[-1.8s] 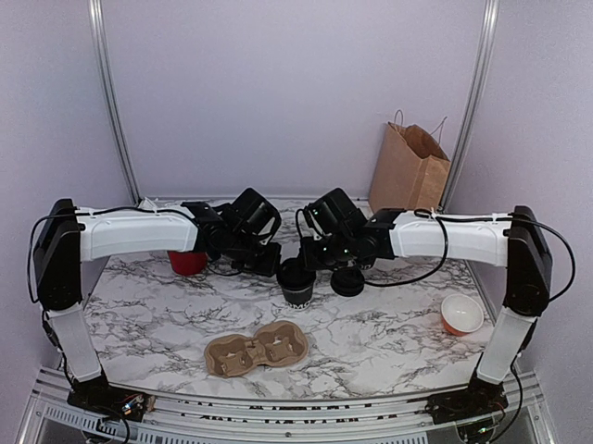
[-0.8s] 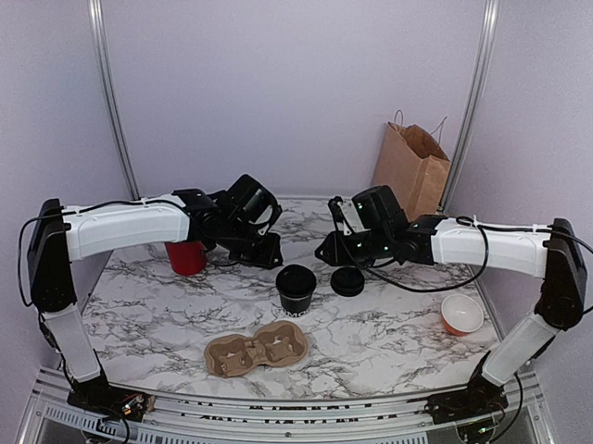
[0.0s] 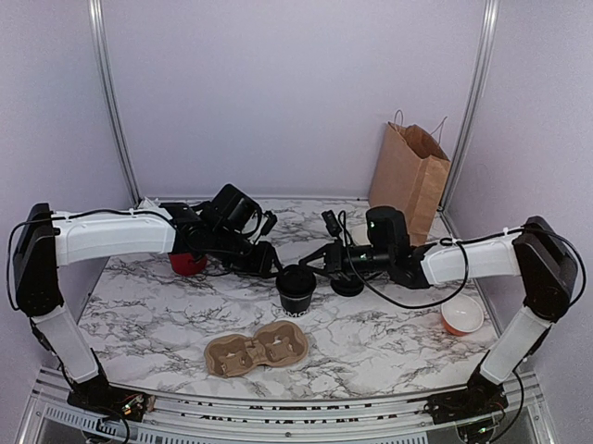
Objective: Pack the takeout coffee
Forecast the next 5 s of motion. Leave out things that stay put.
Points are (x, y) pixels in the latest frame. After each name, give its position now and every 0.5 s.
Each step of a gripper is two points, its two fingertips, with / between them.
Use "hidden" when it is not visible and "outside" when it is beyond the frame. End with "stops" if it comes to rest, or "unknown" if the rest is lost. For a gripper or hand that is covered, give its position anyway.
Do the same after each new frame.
robot's left gripper: (270, 273)/(282, 273) (274, 276)/(285, 277) (274, 277)/(285, 277) (275, 277)/(286, 277) (275, 277)/(286, 277) (276, 277)/(287, 278) (276, 277)/(287, 278) (276, 277)/(287, 277) (273, 251)/(279, 250) (297, 263)/(297, 263) (297, 282)/(297, 282)
robot's right gripper: (301, 264)/(301, 264) (302, 271)/(302, 271) (294, 275)/(294, 275) (293, 281)/(293, 281) (291, 271)/(291, 271) (293, 285)/(293, 285) (302, 268)/(302, 268) (305, 275)/(305, 275) stops

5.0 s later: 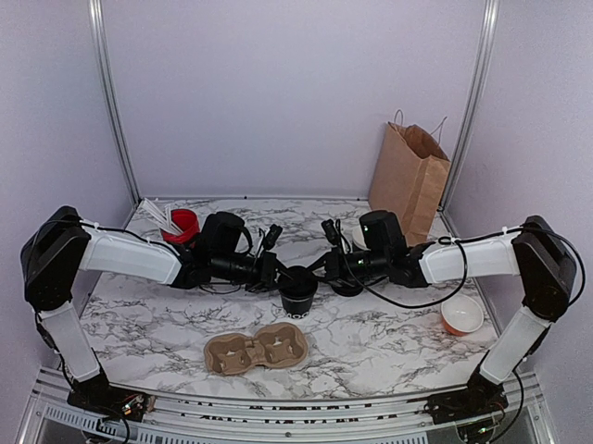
black lidded coffee cup: (297, 292) (297, 292) (297, 292) (297, 292) (297, 292) (297, 292) (297, 292) (297, 292) (305, 290) (356, 289) (408, 274)
robot's left gripper: (297, 283)/(297, 283) (292, 278)/(292, 278) (285, 254)/(289, 254) (244, 233)/(273, 234) (218, 220)/(255, 218) (212, 220)/(249, 217) (210, 223)/(247, 220) (210, 224)/(247, 221) (211, 225)/(247, 221) (217, 227)/(253, 223) (219, 227)/(254, 224)
robot's right gripper: (304, 274)/(304, 274) (303, 271)/(303, 271) (306, 243)/(308, 243) (292, 260)/(319, 253) (282, 277)/(312, 262) (284, 286)/(313, 271) (283, 286)/(310, 272) (283, 288)/(309, 274) (290, 284)/(315, 271) (348, 279)/(374, 271) (402, 258)/(427, 258)

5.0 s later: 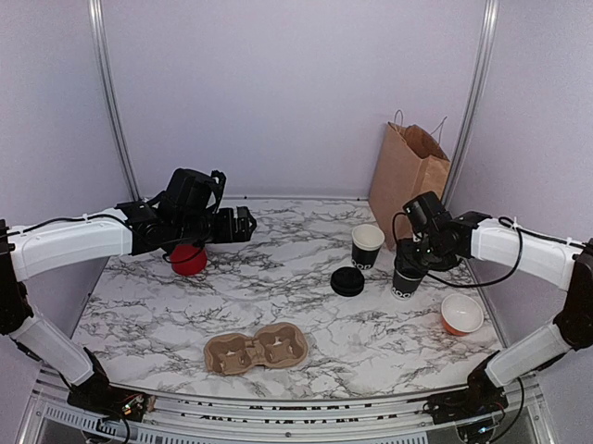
robot's left gripper: (219, 227)/(254, 224) (219, 226)/(254, 222) (219, 226)/(254, 223) (218, 226)/(254, 222) (218, 224)/(253, 220) (216, 217)/(252, 212) (215, 215)/(251, 209) (210, 207)/(245, 198) stops
robot's right gripper: (400, 259)/(425, 259) (409, 250)/(433, 252) (405, 253)/(433, 255) (402, 252)/(435, 255) (403, 246)/(437, 248) (400, 221)/(434, 224) (389, 162)/(422, 164) (390, 122)/(417, 122) (400, 141)/(420, 141) (397, 152)/(412, 152) (402, 154)/(405, 154)

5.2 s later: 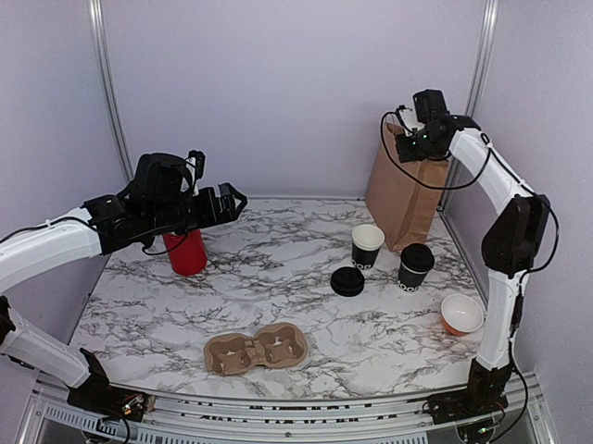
brown paper bag: (406, 186) (401, 174) (388, 131) (317, 165) (290, 200) (275, 228) (259, 237) (248, 238) stops
robot's left gripper: (211, 210)/(245, 200) (211, 211)/(245, 200) (211, 211)/(245, 201) (193, 212)/(227, 197) (203, 225)/(238, 209) (190, 237)/(224, 219) (172, 244)/(206, 228) (165, 243)/(199, 229) (163, 242)/(197, 228) (160, 240)/(194, 227) (159, 245)/(194, 233)
robot's right gripper: (402, 154)/(402, 154) (400, 141)/(400, 141) (380, 108)/(380, 108) (302, 112)/(302, 112) (283, 166)/(283, 166) (268, 187)/(268, 187) (247, 191)/(257, 189) (229, 189)/(255, 186) (222, 171)/(263, 168) (273, 207)/(312, 202) (268, 327)/(304, 316)

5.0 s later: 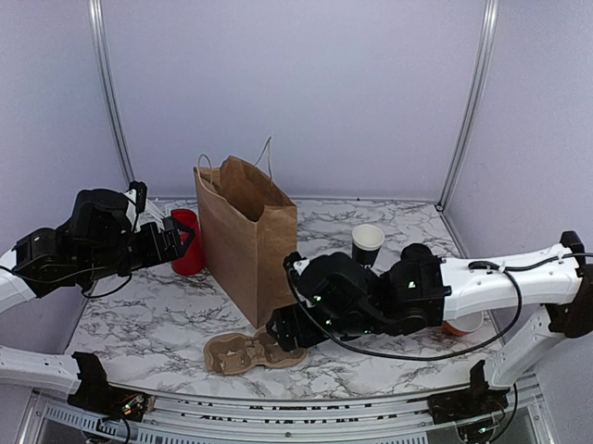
cardboard cup carrier: (257, 349) (257, 349) (256, 349) (253, 350) (285, 352) (288, 352) (288, 352) (287, 352) (292, 350) (302, 342) (311, 330)
robot's left gripper: (159, 245)/(194, 233) (158, 245)/(192, 233) (160, 246)/(194, 235) (163, 248)/(198, 237) (166, 249)/(202, 238) (170, 250)/(206, 238) (171, 249)/(206, 238) (171, 249)/(206, 237) (160, 232)/(192, 213) (151, 195)/(178, 170) (190, 181)/(212, 170)
robot's right gripper: (268, 327)/(304, 316) (237, 345)/(266, 338) (239, 352)/(266, 345) (240, 354)/(264, 346) (283, 356)/(305, 348) (271, 347)/(298, 338) (274, 353)/(297, 345) (274, 357)/(293, 350) (283, 351)/(294, 347) (294, 337)/(305, 333) (305, 331)/(316, 327)

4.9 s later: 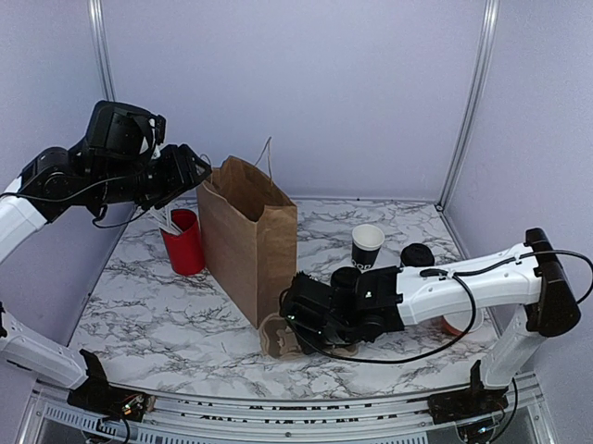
brown paper bag: (246, 239) (246, 239) (240, 247) (249, 252) (271, 266) (276, 276) (264, 289) (251, 308) (244, 311) (240, 308) (237, 302)
cardboard cup carrier: (309, 334) (317, 317) (322, 257) (347, 182) (331, 155) (313, 203) (298, 245) (285, 271) (271, 282) (255, 283) (243, 284)
robot's left gripper: (187, 184)/(209, 169) (205, 174)/(208, 173) (229, 149)/(229, 149) (242, 159)/(242, 159) (259, 170)/(260, 170) (267, 179)/(267, 179) (274, 185)/(274, 185) (281, 196)/(281, 196) (260, 204)/(260, 204) (248, 206)/(248, 206) (234, 206)/(234, 206)
robot's right gripper: (303, 332)/(313, 328) (312, 316)/(323, 312) (327, 259)/(339, 256) (361, 173)/(374, 171) (352, 130)/(364, 124) (304, 216)/(312, 206) (305, 235)/(311, 227) (289, 262)/(295, 254) (272, 274)/(279, 260) (258, 274)/(265, 259) (242, 277)/(248, 261)

